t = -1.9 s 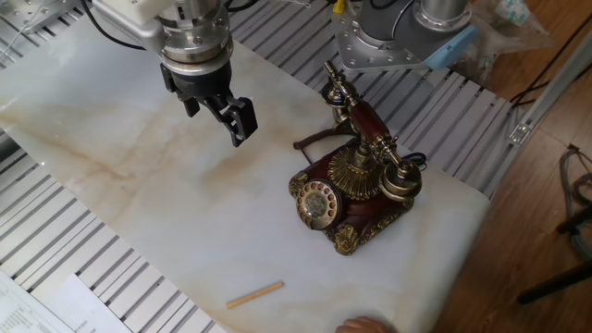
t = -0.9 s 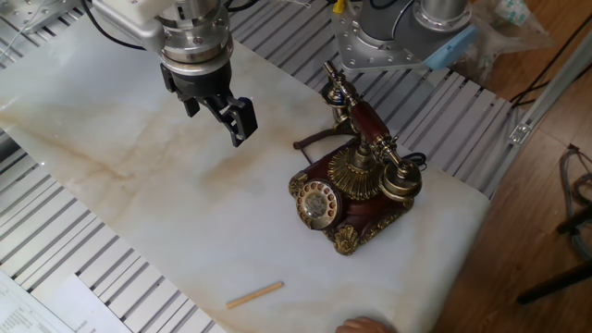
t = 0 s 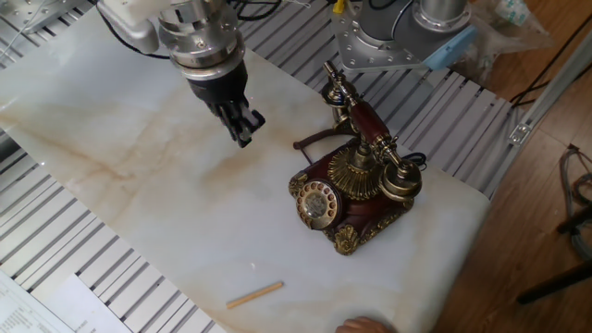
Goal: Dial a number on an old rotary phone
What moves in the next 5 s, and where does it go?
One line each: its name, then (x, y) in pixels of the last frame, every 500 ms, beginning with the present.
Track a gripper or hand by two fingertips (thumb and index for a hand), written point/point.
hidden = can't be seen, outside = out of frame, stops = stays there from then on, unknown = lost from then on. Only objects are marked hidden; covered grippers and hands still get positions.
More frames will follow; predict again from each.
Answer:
wooden stick: (254, 295) (254, 295) (256, 296) (254, 291) (252, 266) (249, 243) (246, 237) (246, 237) (255, 227) (278, 217) (276, 210)
human hand: outside outside (273, 294)/(272, 285) (270, 287)/(269, 279) (270, 263)/(268, 257) (265, 242)/(264, 236) (262, 233)/(260, 228) (295, 299)/(292, 286) (383, 277)/(377, 269) (380, 269)/(379, 264) (380, 269)/(379, 264)
gripper: (245, 139)/(243, 138) (256, 170)/(255, 169) (254, 194)/(254, 194) (260, 180)/(257, 177) (259, 191)/(246, 180) (244, 234)/(232, 224) (237, 249)/(232, 244) (236, 248)/(236, 247) (245, 238)/(244, 237) (271, 226)/(270, 225) (270, 215)/(270, 215)

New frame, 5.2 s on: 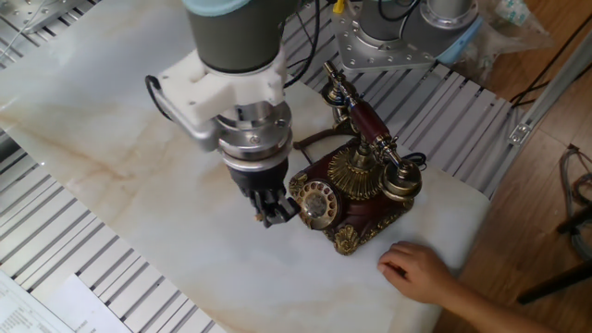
wooden stick: (275, 207) (282, 211) (290, 207) (297, 199) (302, 196) (302, 195) (305, 196) (303, 195) (300, 192) (308, 186) (310, 191)
gripper: (270, 218)/(269, 217) (278, 225)/(277, 224) (284, 220)/(284, 220) (291, 210)/(291, 210) (296, 207)/(296, 207) (297, 207)/(297, 207) (299, 209)/(298, 208) (296, 207)/(295, 207) (291, 204)/(291, 203) (303, 196)/(302, 196) (304, 200)/(304, 200)

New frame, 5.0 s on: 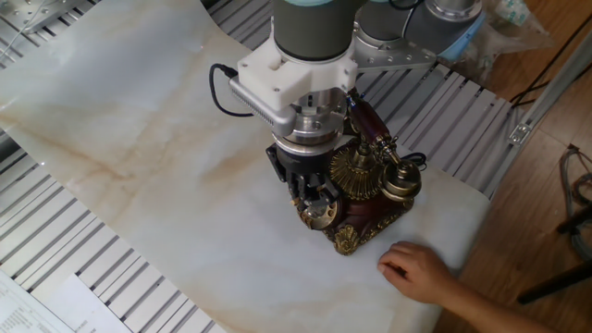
wooden stick: (310, 191) (309, 195) (308, 198) (309, 198) (312, 200) (315, 203) (316, 208) (316, 207) (315, 206) stops
human hand: (380, 269)/(379, 264) (380, 269)/(379, 264) (380, 269)/(379, 264) (380, 269)/(379, 264) (380, 269)/(379, 264) (380, 269)/(379, 264) (380, 269)/(379, 264) (367, 262)/(373, 254) (363, 259)/(370, 252) stops
gripper: (304, 202)/(303, 201) (302, 206)/(301, 206) (300, 208)/(300, 207) (302, 209)/(301, 208) (306, 209)/(306, 208) (313, 215)/(312, 215) (312, 222)/(312, 221) (310, 218)/(310, 217) (309, 215)/(308, 214) (310, 211)/(309, 211) (312, 211)/(312, 211)

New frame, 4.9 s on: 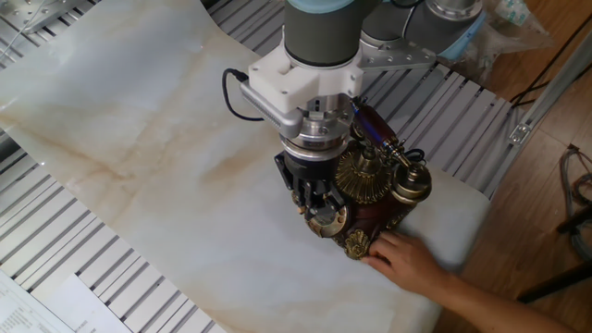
wooden stick: (316, 201) (317, 206) (318, 208) (319, 210) (321, 212) (320, 215) (318, 218) (313, 224) (311, 229) (308, 234) (303, 234)
gripper: (311, 210)/(310, 209) (313, 214)/(313, 213) (312, 218)/(312, 217) (311, 222)/(311, 221) (320, 223)/(319, 223) (326, 229)/(326, 228) (322, 234)/(321, 234) (314, 238)/(313, 237) (304, 240)/(304, 239) (301, 247)/(301, 246) (293, 244)/(293, 244)

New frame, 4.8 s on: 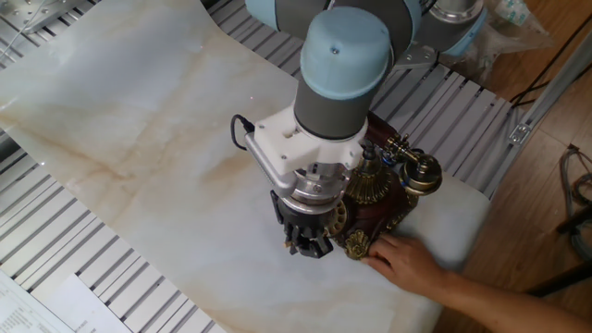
wooden stick: (303, 233) (302, 235) (302, 235) (304, 234) (300, 221) (282, 205) (255, 185) (252, 192) (243, 222) stops
antique rotary phone: (362, 179) (362, 179) (362, 179) (362, 179) (362, 179) (362, 179) (362, 179) (362, 179) (365, 179) (373, 174) (381, 170)
human hand: (363, 260)/(369, 253) (363, 260)/(369, 253) (363, 260)/(369, 253) (363, 260)/(369, 253) (363, 260)/(369, 253) (374, 243)/(381, 234) (393, 216)/(400, 203) (360, 189)/(345, 152) (357, 182)/(348, 156) (364, 176)/(360, 151) (371, 170)/(372, 145)
gripper: (295, 245)/(295, 245) (291, 243)/(290, 243) (292, 244)/(291, 243) (295, 243)/(295, 243) (295, 235)/(295, 235) (276, 214)/(275, 214) (250, 198)/(249, 198) (247, 210)/(240, 205) (250, 218)/(234, 209) (245, 207)/(236, 201) (242, 186)/(238, 183)

